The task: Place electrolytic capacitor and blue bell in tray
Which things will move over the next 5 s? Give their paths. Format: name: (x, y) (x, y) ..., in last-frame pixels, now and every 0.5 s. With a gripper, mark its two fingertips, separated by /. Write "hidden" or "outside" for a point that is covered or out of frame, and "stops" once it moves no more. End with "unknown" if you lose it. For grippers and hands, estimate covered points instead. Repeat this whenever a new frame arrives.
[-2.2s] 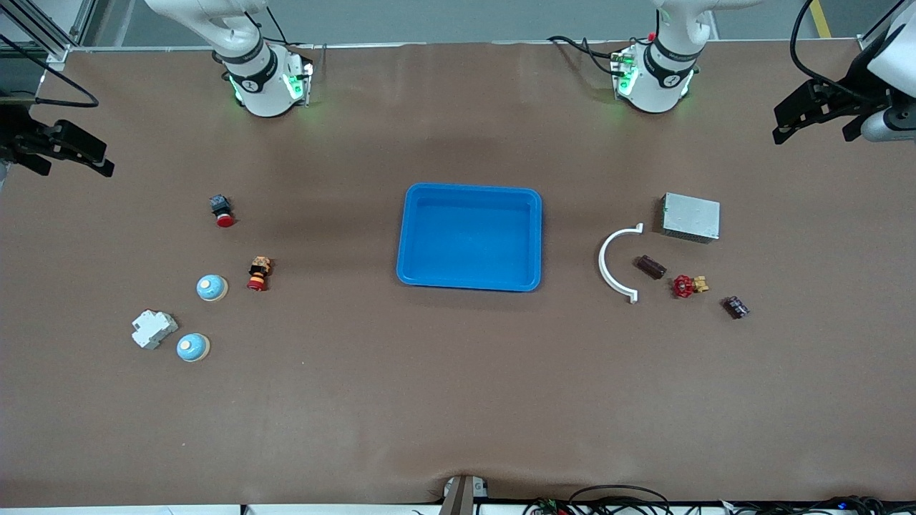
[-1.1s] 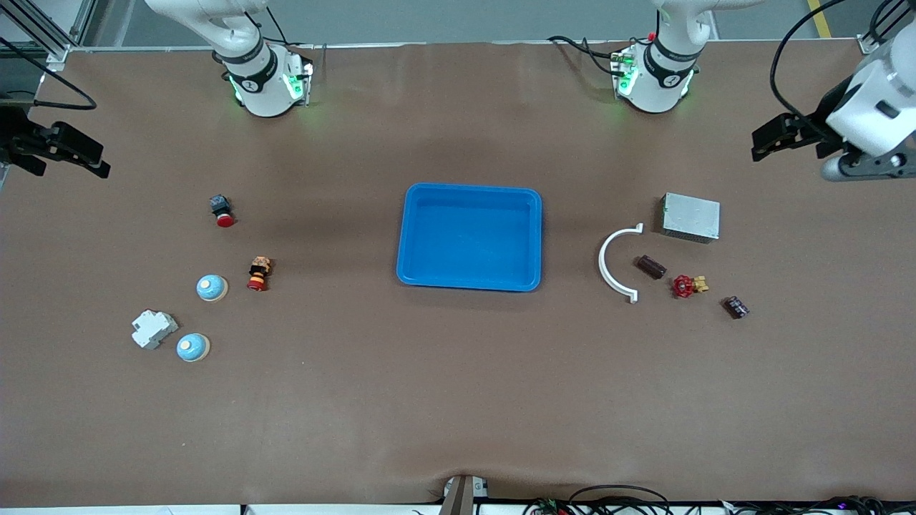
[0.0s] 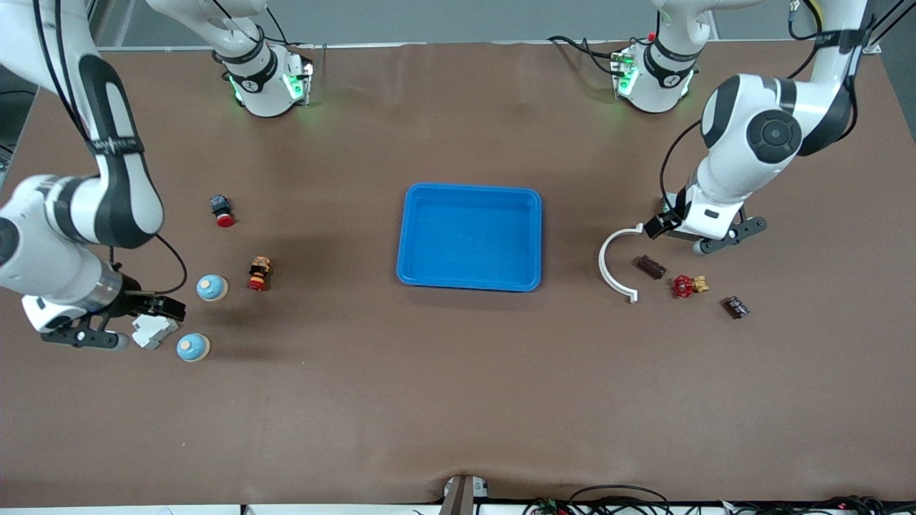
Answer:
light blue dome bell: (193, 346) (193, 346) (193, 346) (193, 347) (195, 348) (215, 332) (281, 281) (368, 229) (406, 206) (433, 196) (440, 207)
dark brown cylindrical capacitor: (651, 266) (651, 266) (651, 266) (651, 266) (648, 263) (624, 245) (577, 229) (540, 220) (522, 220) stops
robot's left gripper: (654, 236)/(689, 220) (643, 258)/(665, 238) (650, 273)/(665, 255) (648, 276)/(658, 264) (645, 271)/(653, 263) (622, 251)/(631, 243) (578, 234)/(587, 225) (532, 224)/(539, 215) (513, 224)/(519, 215) stops
robot's right gripper: (139, 313)/(181, 318) (162, 336)/(201, 340) (164, 342)/(202, 347) (169, 344)/(206, 349) (180, 348)/(205, 351) (194, 332)/(219, 337) (265, 275)/(290, 285) (371, 213)/(394, 227) (405, 192)/(425, 207) (420, 186)/(439, 201) (424, 202)/(442, 217)

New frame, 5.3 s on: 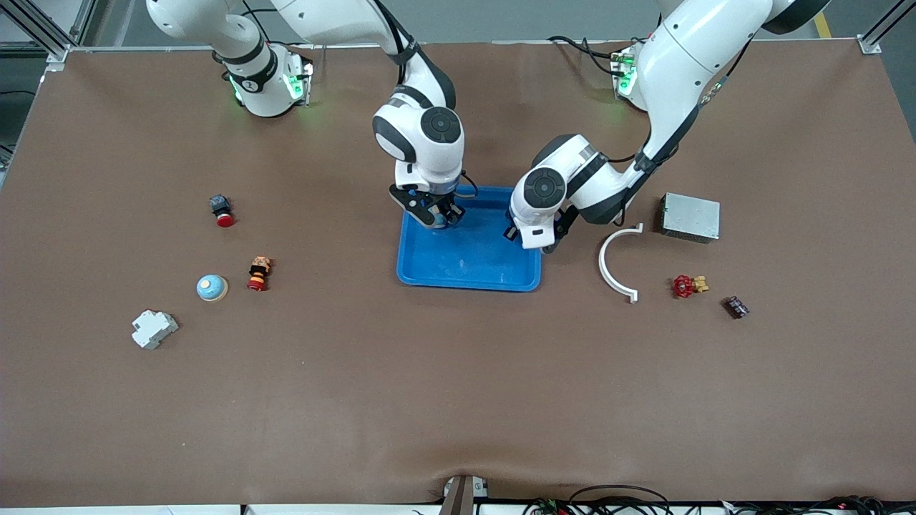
short black capacitor with gray stripe: (736, 308) (736, 308) (736, 308) (736, 308) (736, 308) (736, 308) (736, 308) (735, 303) (734, 299) (715, 278) (641, 260)
robot's left gripper: (514, 228)/(523, 214) (518, 250)/(537, 218) (570, 273)/(590, 238) (661, 296)/(687, 265) (724, 304)/(758, 282) (736, 314)/(768, 296) (734, 319)/(758, 305) (731, 312)/(753, 299) (732, 303)/(743, 297) (712, 278)/(725, 271) (640, 261)/(653, 254)
robot's right gripper: (429, 206)/(446, 221) (435, 205)/(452, 220) (436, 206)/(453, 221) (430, 204)/(455, 227) (410, 203)/(441, 223) (320, 233)/(360, 246) (216, 252)/(260, 258) (145, 278)/(189, 280) (162, 285)/(200, 289) (175, 287)/(211, 292) (185, 284)/(220, 288)

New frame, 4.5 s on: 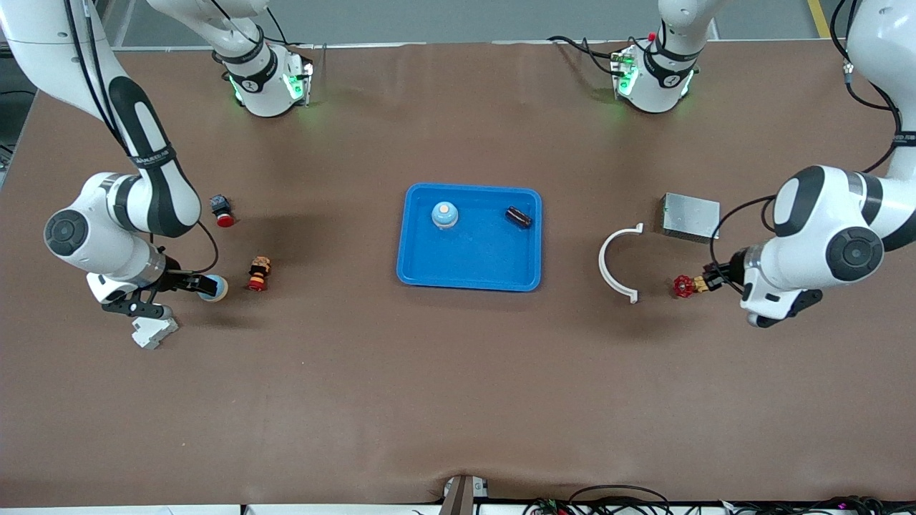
light blue dome bell: (212, 288) (212, 288) (212, 288) (212, 288) (213, 287) (256, 278) (304, 267) (370, 249) (408, 236) (419, 244) (430, 251)
short black capacitor with gray stripe: (713, 276) (635, 258) (543, 240) (495, 245) (501, 257) stops
robot's left gripper: (707, 276)/(719, 269) (633, 260)/(645, 252) (551, 242)/(563, 234) (504, 242)/(514, 233) (506, 256)/(514, 246) (506, 260)/(515, 249) (513, 276)/(533, 245) (555, 267)/(582, 234) (629, 270)/(666, 238) (703, 265)/(748, 237) (735, 256)/(789, 238)
robot's right gripper: (176, 287)/(212, 292) (185, 284)/(220, 288) (189, 286)/(223, 290) (193, 286)/(226, 290) (199, 287)/(223, 290) (219, 278)/(243, 283) (295, 261)/(318, 271) (361, 239)/(382, 253) (403, 225)/(421, 240) (424, 240)/(441, 256) (429, 246)/(445, 262)

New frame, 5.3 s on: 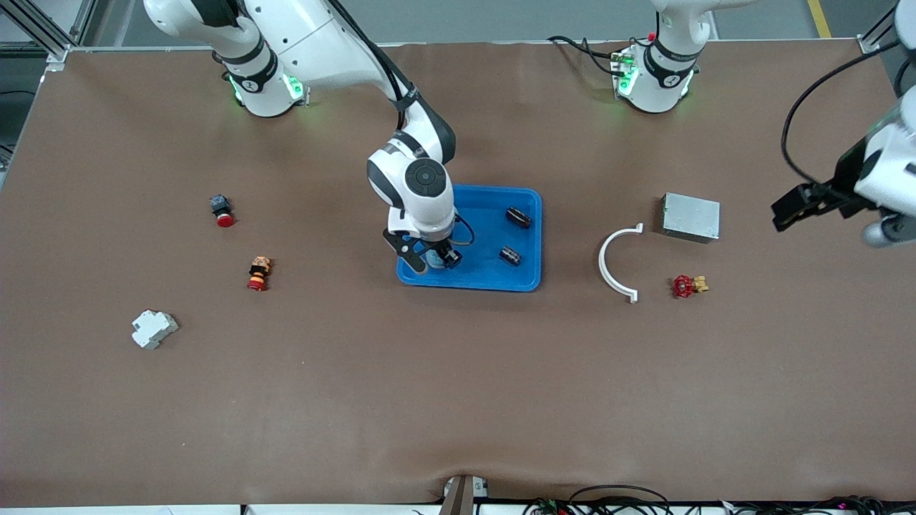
robot's left gripper: (779, 226)/(838, 214) (787, 183)/(846, 175) (782, 182)/(841, 174) (777, 178)/(836, 171) (773, 173)/(831, 165) (771, 168)/(830, 161) (769, 167)/(828, 160) (764, 166)/(823, 159) (758, 164)/(817, 157) (749, 162)/(808, 155) (759, 159)/(820, 154)
robot's right gripper: (430, 246)/(447, 263) (429, 247)/(449, 267) (427, 246)/(452, 270) (415, 237)/(444, 260) (342, 241)/(380, 260) (236, 262)/(280, 274) (142, 262)/(191, 264) (83, 237)/(137, 237) (63, 202)/(117, 202) (44, 189)/(102, 189) (24, 185)/(85, 185)

